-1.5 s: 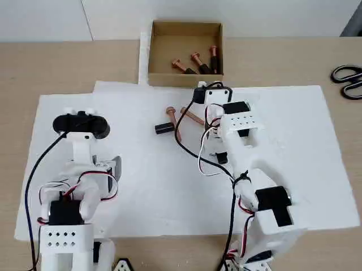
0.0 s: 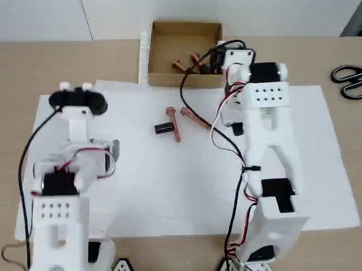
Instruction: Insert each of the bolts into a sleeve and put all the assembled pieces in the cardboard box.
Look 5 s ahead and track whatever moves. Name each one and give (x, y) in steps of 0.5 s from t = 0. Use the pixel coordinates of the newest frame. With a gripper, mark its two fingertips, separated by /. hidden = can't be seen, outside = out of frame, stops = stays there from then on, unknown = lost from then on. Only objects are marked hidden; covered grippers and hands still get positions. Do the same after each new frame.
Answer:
copper bolt: (197, 120) hidden hidden (197, 120) (197, 120) (201, 112) (202, 100) (189, 69) (177, 50) (165, 62) (156, 92)
left gripper: (92, 141)/(117, 141) (141, 128)/(166, 128) (189, 116)/(214, 115) (186, 120)/(206, 111) (188, 120)/(204, 112) (196, 109)/(206, 105) (199, 93)/(205, 93) (185, 60)/(192, 60) (173, 42)/(182, 42) (161, 54)/(170, 54) (152, 84)/(161, 84)
right gripper: (233, 111)/(245, 112) (253, 112)/(265, 114) (274, 113)/(286, 116) (274, 113)/(286, 116) (274, 113)/(286, 116) (274, 113)/(286, 116) (273, 115)/(286, 118) (272, 124)/(286, 124) (263, 136)/(277, 134) (243, 144)/(257, 140) (222, 141)/(235, 136)

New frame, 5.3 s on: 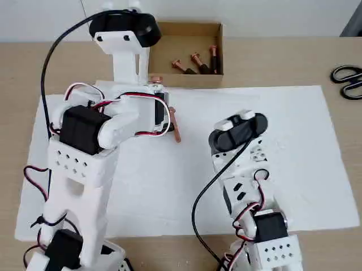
copper bolt: (156, 98) (149, 98) (141, 98) (149, 101) (161, 105) (169, 109) (170, 115) (171, 120) (171, 121) stops
black sleeve: hidden hidden (187, 146) (185, 146) (182, 147) (181, 147) stops
left gripper: (152, 90)/(161, 90) (144, 90)/(153, 90) (136, 90)/(146, 90) (144, 93)/(154, 93) (156, 97)/(165, 97) (163, 102)/(173, 102) (165, 108)/(174, 109) (166, 115)/(176, 116) (165, 116)/(176, 117) stops
right gripper: (216, 141)/(228, 136) (199, 143)/(212, 138) (182, 145)/(196, 140) (177, 146)/(190, 139) (174, 148)/(187, 139) (173, 149)/(186, 138) (173, 149)/(186, 139) stops

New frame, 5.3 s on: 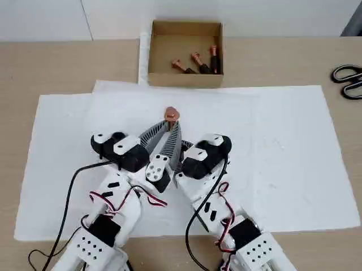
copper bolt: (173, 125) (174, 124) (177, 128) (180, 132) (179, 137) (178, 141) (177, 144) (178, 147) (181, 150) (184, 155) hidden
black sleeve: (180, 150) (183, 151) (183, 152) (184, 152) (183, 152) (182, 153) (181, 153) (181, 153) (183, 153) (184, 156) hidden
left gripper: (167, 120)/(178, 121) (168, 119)/(179, 120) (171, 124)/(181, 125) (175, 128)/(184, 130) (173, 132)/(183, 134) (172, 136)/(181, 138) (170, 139)/(180, 142) (158, 137)/(173, 139) (139, 131)/(162, 133) (117, 125)/(145, 127) (109, 122)/(140, 122)
right gripper: (173, 151)/(184, 141) (175, 152)/(186, 142) (176, 152)/(187, 142) (176, 152)/(188, 142) (175, 153)/(187, 143) (174, 153)/(185, 143) (173, 153)/(184, 144) (173, 153)/(185, 144) (174, 151)/(187, 143) (176, 153)/(189, 146) (199, 138)/(212, 132)

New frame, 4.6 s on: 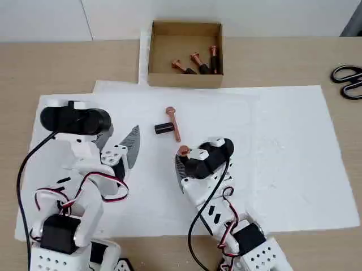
copper bolt: (184, 158) hidden (226, 70) (214, 55) (202, 50) (195, 57) (187, 65) (193, 69) (199, 71) stops
black sleeve: (184, 159) hidden hidden hidden hidden hidden hidden hidden (193, 68) stops
left gripper: (110, 124)/(138, 125) (109, 121)/(140, 122) (105, 118)/(138, 119) (92, 119)/(124, 116) (86, 122)/(117, 117) (86, 126)/(117, 121) (86, 129)/(117, 125) (87, 134)/(119, 133) (79, 137)/(112, 139) (33, 133)/(68, 131) (10, 132)/(47, 127)
right gripper: (176, 156)/(190, 149) (205, 133)/(218, 128) (218, 95)/(230, 92) (209, 62)/(221, 60) (200, 55)/(212, 53) (195, 60)/(207, 58) (190, 65)/(203, 63) (194, 60)/(210, 58) (202, 44)/(223, 42) (220, 22)/(247, 21) (234, 32)/(266, 29)

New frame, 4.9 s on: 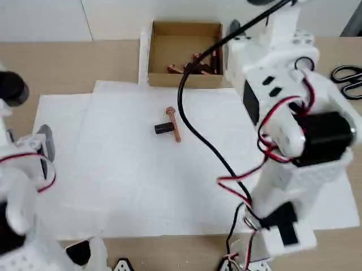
left gripper: (9, 130)/(46, 125) (15, 140)/(51, 135) (21, 149)/(57, 145) (25, 157)/(60, 152) (29, 165)/(63, 160) stops
right gripper: (235, 21)/(268, 17) (229, 79)/(257, 76) (220, 126)/(244, 123) (198, 128)/(219, 123) (175, 129)/(194, 123) (167, 134)/(182, 123) (162, 139)/(175, 124) (160, 140)/(170, 122) stops

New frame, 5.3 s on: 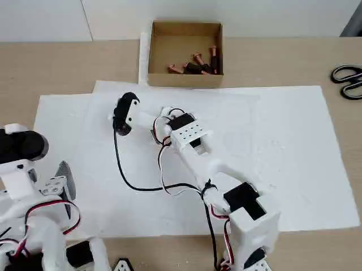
right gripper: (162, 139)/(169, 121) (161, 140)/(168, 122) (160, 141)/(167, 123) (161, 139)/(168, 121) (160, 137)/(168, 120) (159, 136)/(169, 119) (159, 137)/(168, 120) (158, 138)/(167, 121) (160, 136)/(167, 123) (161, 135)/(166, 124) (158, 133)/(164, 122)

